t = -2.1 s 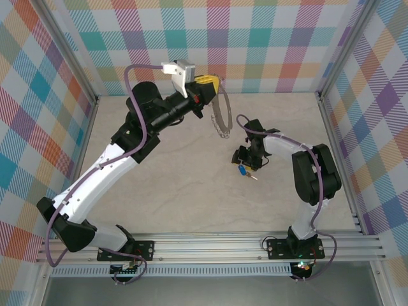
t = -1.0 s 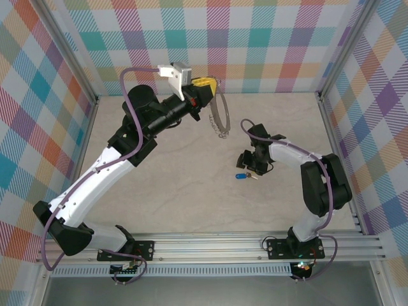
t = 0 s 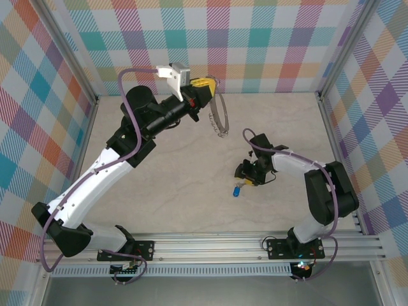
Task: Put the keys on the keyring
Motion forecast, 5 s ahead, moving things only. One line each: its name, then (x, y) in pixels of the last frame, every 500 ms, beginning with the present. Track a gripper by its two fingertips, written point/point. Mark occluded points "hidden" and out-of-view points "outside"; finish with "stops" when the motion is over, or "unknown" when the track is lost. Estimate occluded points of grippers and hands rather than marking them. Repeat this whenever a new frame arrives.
key with blue tag: (238, 189) (238, 189) (238, 189) (238, 189) (234, 182) (229, 171) (229, 172) (229, 172) (228, 173) hidden hidden
robot's right gripper: (237, 178)/(245, 181) (239, 177)/(249, 182) (233, 188)/(244, 192) (235, 188)/(242, 190) (234, 181)/(236, 181) (231, 169)/(238, 171) (227, 172)/(233, 175) (226, 174)/(232, 176) (221, 174)/(227, 174) (223, 174)/(228, 174) (234, 174)/(234, 174)

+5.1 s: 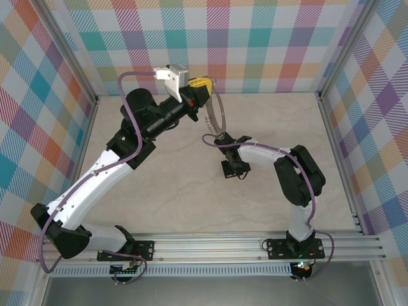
key with blue tag: hidden (241, 170) (241, 170) (241, 170) (239, 177) (240, 180) (241, 182) (242, 182) (231, 177) stops
robot's right gripper: (235, 173)/(235, 173) (244, 166)/(244, 166) (237, 168)/(248, 169) (234, 164)/(245, 165) (236, 173)/(243, 174) (228, 173)/(235, 175) (235, 181)/(245, 182) (237, 182)/(245, 182) (231, 176)/(232, 176) (229, 175)/(231, 176) (238, 174)/(247, 177)

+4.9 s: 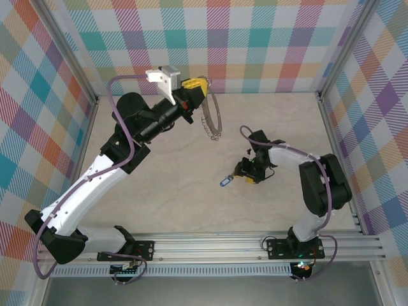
robot's right gripper: (236, 176)/(246, 180) (229, 170)/(236, 172) (226, 176)/(233, 175) (224, 178)/(230, 178) (227, 178)/(230, 178) (229, 177)/(230, 177) (235, 157)/(235, 157) (224, 172)/(232, 172) (224, 179)/(231, 178) (225, 178)/(228, 178) (228, 178)/(228, 178)

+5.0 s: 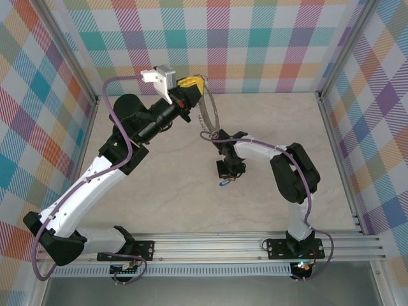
key with blue tag: (228, 181) (228, 181) (228, 180) (228, 179) (226, 178) (224, 174) (221, 171) stops
robot's right gripper: (228, 178)/(228, 178) (227, 172)/(227, 172) (224, 175)/(232, 174) (226, 182)/(237, 181) (218, 173)/(228, 173) (217, 170)/(227, 170) (214, 171)/(224, 169) (213, 167)/(221, 163) (214, 170)/(221, 166) (214, 170)/(220, 166) (218, 168)/(219, 167)

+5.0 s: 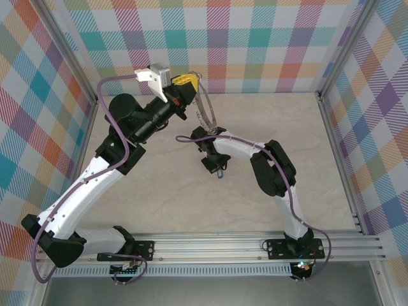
large metal keyring holder with small rings: (204, 103) (203, 103) (203, 104) (203, 104) (203, 105) (206, 104) (206, 105) (205, 106) (203, 105) (204, 105) (212, 108)
key with blue tag: (220, 171) (221, 168) (223, 158) (225, 148) (225, 158) (224, 169) (222, 172) (221, 174) (220, 174) (225, 150) (234, 115)
robot's left gripper: (194, 76)/(194, 76) (194, 76)/(194, 76) (194, 76)/(194, 76) (194, 77)/(195, 77) (194, 77)/(195, 77) (198, 78)/(198, 78) (198, 78)/(198, 78) (198, 78)/(198, 78) (196, 77)/(196, 77) (195, 78)/(196, 78) (202, 83)/(203, 83)
robot's right gripper: (218, 168)/(219, 167) (218, 164)/(218, 164) (224, 146)/(224, 146) (229, 138)/(229, 138) (226, 154)/(226, 154) (227, 164)/(227, 164) (226, 168)/(226, 168) (223, 169)/(226, 170) (225, 170)/(225, 170) (228, 150)/(228, 150) (239, 105)/(239, 105)

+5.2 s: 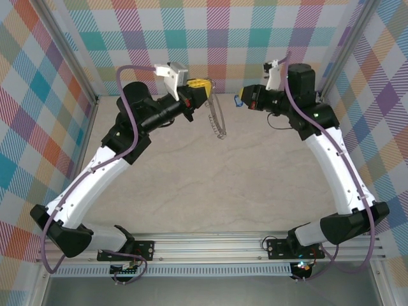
large metal keyring holder with small rings: (216, 109) (220, 108) (221, 104) (223, 102) (224, 103) (225, 103) (225, 102) (222, 102) (219, 101) (222, 92) (222, 88)
key with blue tag: (238, 100) (240, 91) (238, 88) (231, 85) (226, 84) (227, 84) (226, 85) (225, 87) (225, 89) (225, 76) (227, 75)
robot's left gripper: (209, 83)/(209, 83) (216, 80)/(216, 80) (217, 77)/(217, 77) (220, 75)/(221, 75) (222, 75)/(222, 75) (222, 74)/(222, 74) (222, 74)/(222, 74) (220, 76)/(220, 76) (219, 70)/(219, 70) (217, 60)/(217, 60) (219, 58)/(219, 58)
robot's right gripper: (240, 93)/(240, 93) (246, 82)/(246, 82) (241, 78)/(241, 78) (235, 76)/(235, 76) (229, 75)/(229, 75) (230, 75)/(230, 75) (231, 77)/(231, 77) (233, 80)/(233, 80) (227, 83)/(227, 83) (239, 70)/(243, 70) (237, 56)/(238, 57)

